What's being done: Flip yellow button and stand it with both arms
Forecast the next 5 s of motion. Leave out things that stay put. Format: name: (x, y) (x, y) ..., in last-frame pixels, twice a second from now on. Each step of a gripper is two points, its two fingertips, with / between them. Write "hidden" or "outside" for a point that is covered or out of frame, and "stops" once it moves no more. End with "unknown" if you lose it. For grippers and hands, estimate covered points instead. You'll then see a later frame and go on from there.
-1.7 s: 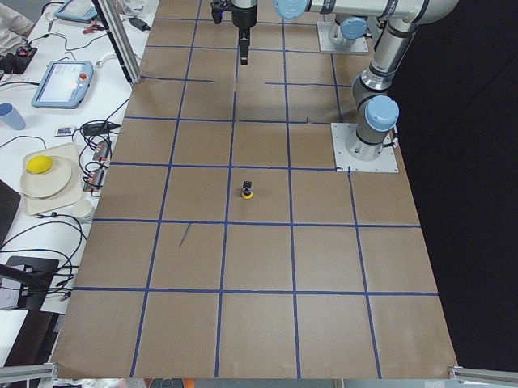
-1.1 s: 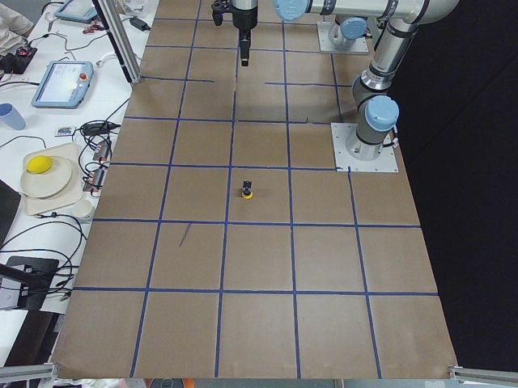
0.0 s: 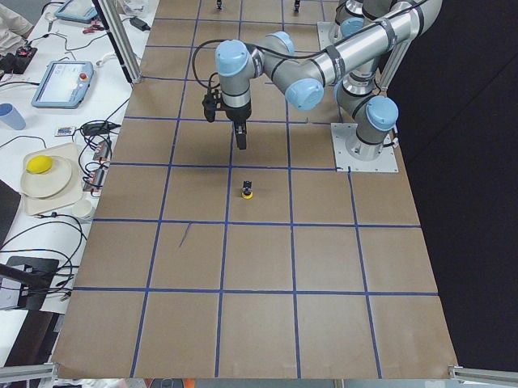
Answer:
robot's left gripper: (243, 147)/(242, 126) (236, 181)/(235, 159) (243, 196)/(242, 174) (251, 197)/(251, 176) (249, 197)/(250, 178) (247, 198)/(248, 178) (247, 195)/(248, 184) (237, 183)/(239, 174) (227, 134)/(229, 124) (227, 73)/(227, 62) (230, 19)/(230, 8)

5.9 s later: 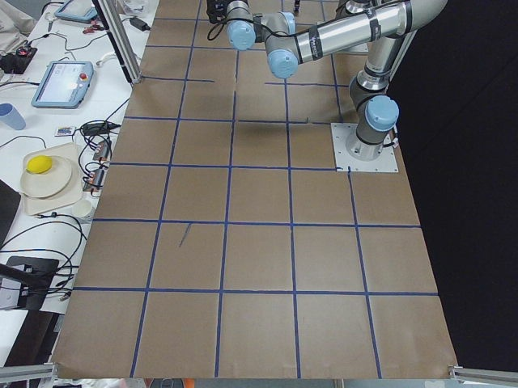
robot's left gripper: outside outside outside outside (234, 0)/outside (231, 21)/outside (232, 50)/(230, 27) (233, 76)/(232, 58) (235, 69)/(235, 52) (241, 72)/(242, 56) (240, 69)/(241, 52)

